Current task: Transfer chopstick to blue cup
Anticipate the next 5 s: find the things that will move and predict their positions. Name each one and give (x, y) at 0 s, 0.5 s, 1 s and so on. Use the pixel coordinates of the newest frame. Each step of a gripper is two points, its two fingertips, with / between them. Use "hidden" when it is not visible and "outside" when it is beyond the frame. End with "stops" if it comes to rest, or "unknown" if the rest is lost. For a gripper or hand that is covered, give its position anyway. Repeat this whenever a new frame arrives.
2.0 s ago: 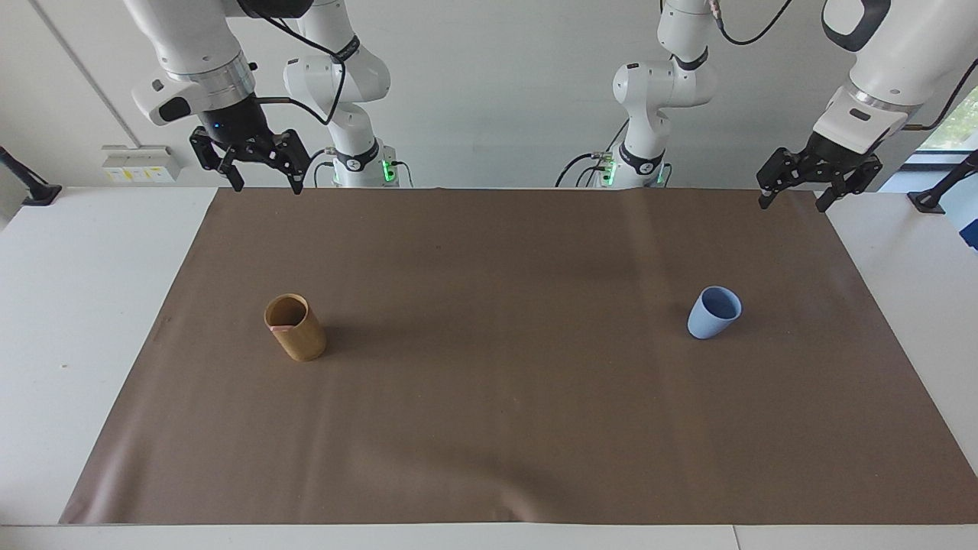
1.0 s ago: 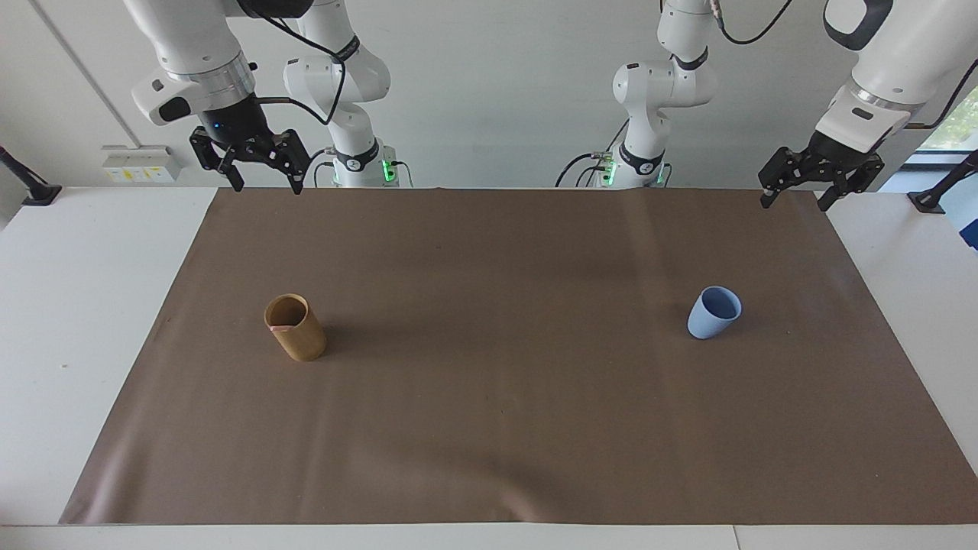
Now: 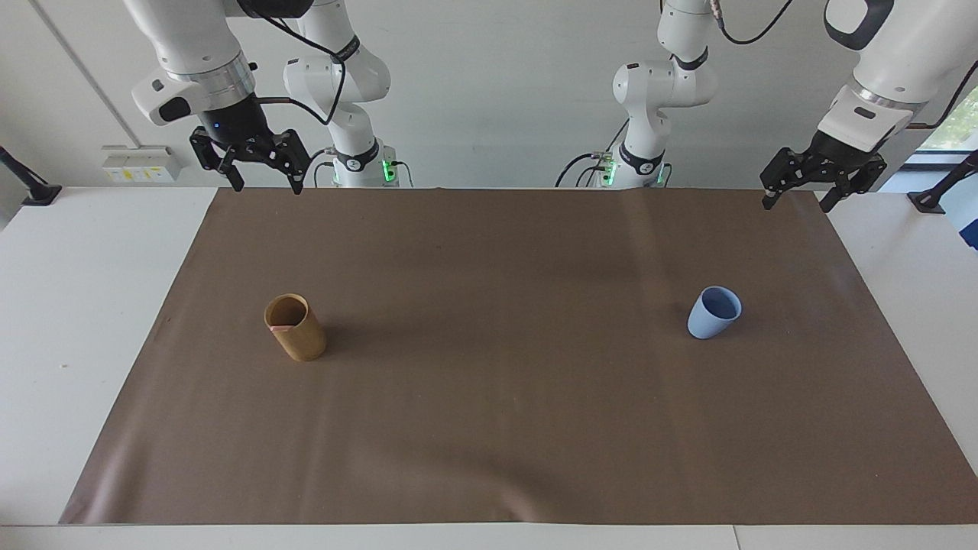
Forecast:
blue cup: (714, 312) (714, 312) (714, 312) (714, 312) (714, 312) (714, 312) (714, 312) (714, 312) (713, 313) (711, 319) (688, 317)
robot's left gripper: (771, 206)/(825, 208) (771, 206)/(825, 207) (776, 211)/(831, 213) (773, 243)/(828, 244) (755, 279)/(804, 280) (735, 299)/(780, 299) (727, 311)/(769, 312) (723, 317)/(760, 317) (715, 324)/(746, 325) (728, 325)/(730, 325) (717, 324)/(719, 324)
robot's right gripper: (244, 189)/(298, 191) (244, 189)/(298, 191) (244, 189)/(298, 191) (244, 189)/(298, 191) (244, 189)/(298, 191) (244, 189)/(298, 191) (244, 189)/(298, 191) (229, 194)/(283, 198) (222, 193)/(276, 197) (233, 209)/(285, 213) (233, 213)/(285, 216)

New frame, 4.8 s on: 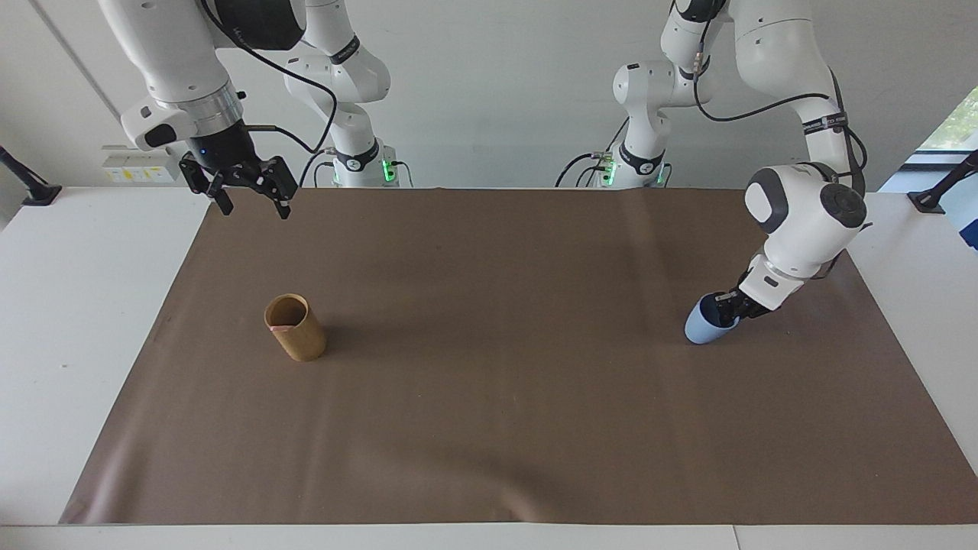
blue cup: (709, 318) (660, 316) (558, 290) (498, 269) (479, 270) stops
pink chopstick: (292, 330) (292, 330) (292, 330) (292, 330) (292, 330) (292, 330) (292, 330) (292, 330) (292, 330) (290, 328) (280, 313)
robot's left gripper: (726, 325)/(728, 325) (674, 324)/(677, 325) (568, 300)/(570, 301) (509, 274)/(511, 274) (488, 275)/(495, 276) (478, 273)/(518, 278) (536, 253)/(579, 257) (657, 261)/(706, 268) (748, 227)/(803, 233) (761, 203)/(816, 208) (759, 202)/(814, 208)
robot's right gripper: (233, 212)/(285, 216) (232, 219)/(285, 223) (235, 278)/(288, 278) (242, 329)/(295, 327) (250, 338)/(302, 334) (251, 326)/(299, 322) (258, 333)/(291, 330) (266, 337)/(286, 335) (271, 337)/(281, 336) (272, 336)/(277, 336) (264, 321)/(269, 320)

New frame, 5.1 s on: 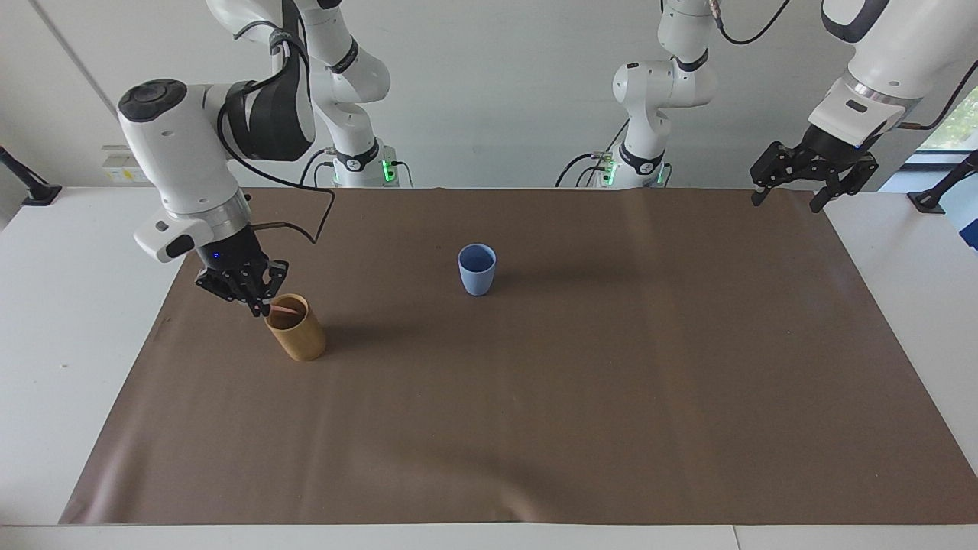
pink chopstick: (278, 309) (261, 261) (286, 239) (370, 222) (441, 219) (469, 234) (471, 246) (473, 251) (476, 266) stops
robot's right gripper: (261, 314)/(266, 314) (240, 260)/(246, 260) (269, 237)/(275, 237) (361, 222)/(367, 221) (435, 211)/(441, 211) (469, 240)/(474, 240) (468, 248)/(473, 247) (473, 252)/(477, 252) (455, 250)/(495, 248) (421, 238)/(473, 239) (331, 211)/(385, 219)

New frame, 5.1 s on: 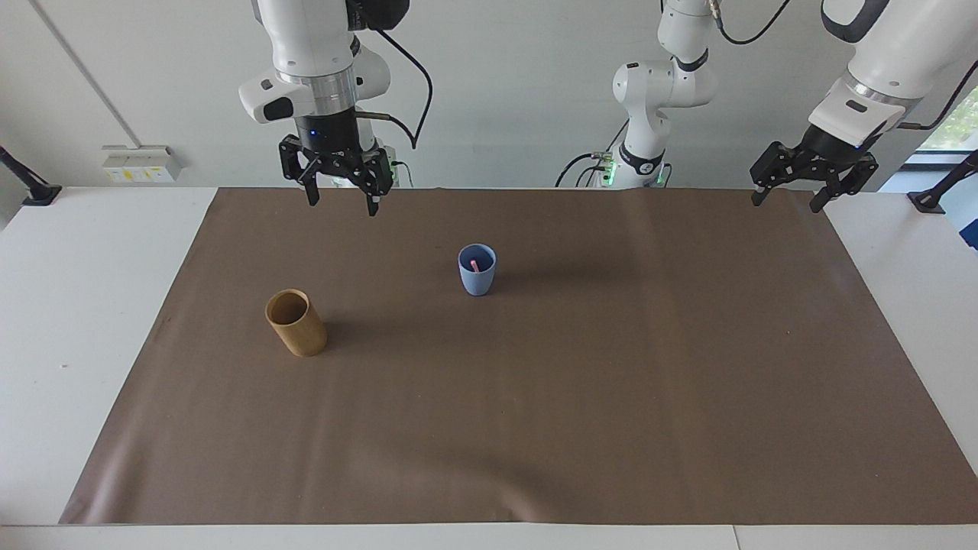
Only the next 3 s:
robot's right gripper: (317, 203)/(372, 213) (254, 156)/(305, 167) (240, 171)/(293, 179) (230, 173)/(283, 180) (222, 178)/(276, 183) (223, 181)/(277, 186) (217, 173)/(272, 179)

